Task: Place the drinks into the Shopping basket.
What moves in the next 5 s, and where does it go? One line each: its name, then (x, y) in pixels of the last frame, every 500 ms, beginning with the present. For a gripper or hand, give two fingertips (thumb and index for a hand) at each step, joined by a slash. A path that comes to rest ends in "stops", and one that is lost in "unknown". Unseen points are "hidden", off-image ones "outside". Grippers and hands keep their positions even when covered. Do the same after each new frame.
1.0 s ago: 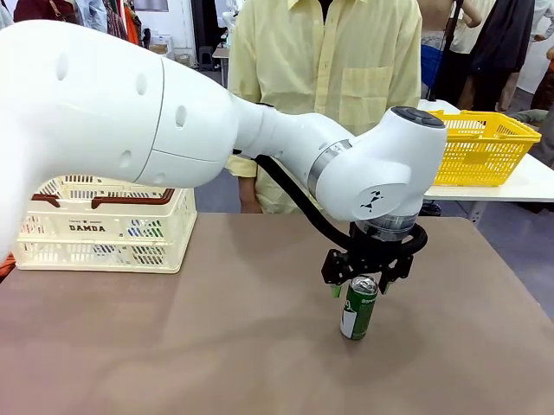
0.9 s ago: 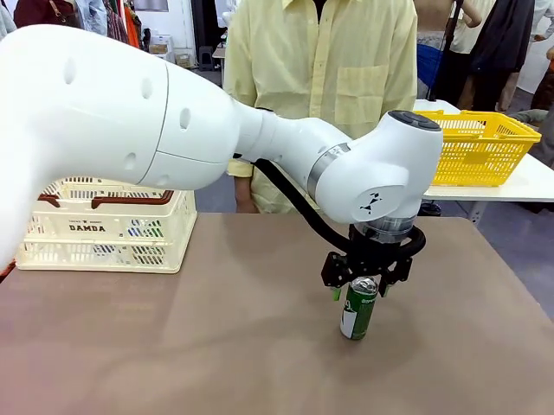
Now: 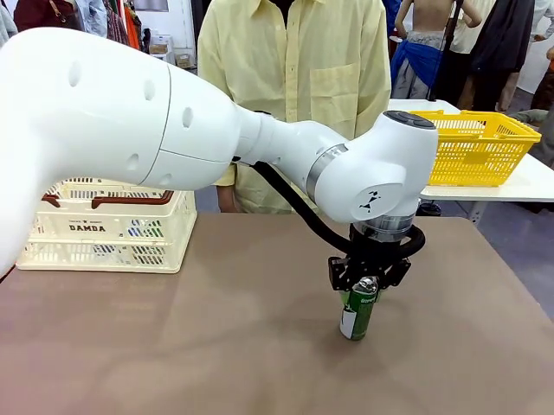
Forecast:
green drink can: (358, 308) (347, 253) (212, 233) (160, 247) (142, 210) (58, 124) (30, 153) (35, 154) (53, 172) (66, 196) (74, 206)
human hand on the left: (242, 227)/(236, 242) (235, 226)/(229, 241) stops
robot's left gripper: (374, 298)/(348, 299) (365, 246)/(333, 245) (224, 223)/(191, 209) (182, 241)/(148, 232) (157, 192)/(121, 188) (71, 107)/(38, 108) (44, 153)/(14, 155) (42, 140)/(12, 142) (64, 162)/(37, 162) (75, 193)/(49, 194) (85, 197)/(54, 199)

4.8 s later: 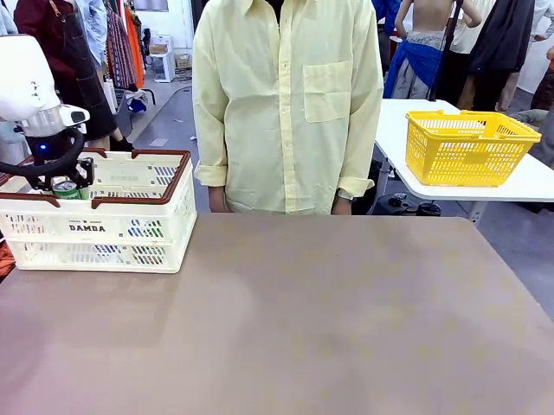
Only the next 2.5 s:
human hand on the left: (232, 226)/(226, 241) (231, 226)/(225, 241) (234, 226)/(228, 241) (244, 224)/(238, 240) (260, 223)/(254, 238) (269, 219)/(263, 235)
human hand on the right: (330, 229)/(335, 245) (330, 229)/(335, 245) (332, 229)/(337, 245) (340, 228)/(345, 244) (354, 226)/(360, 242) (361, 226)/(366, 242)
robot's left gripper: (82, 199)/(57, 201) (88, 189)/(48, 192) (75, 150)/(35, 158) outside outside outside

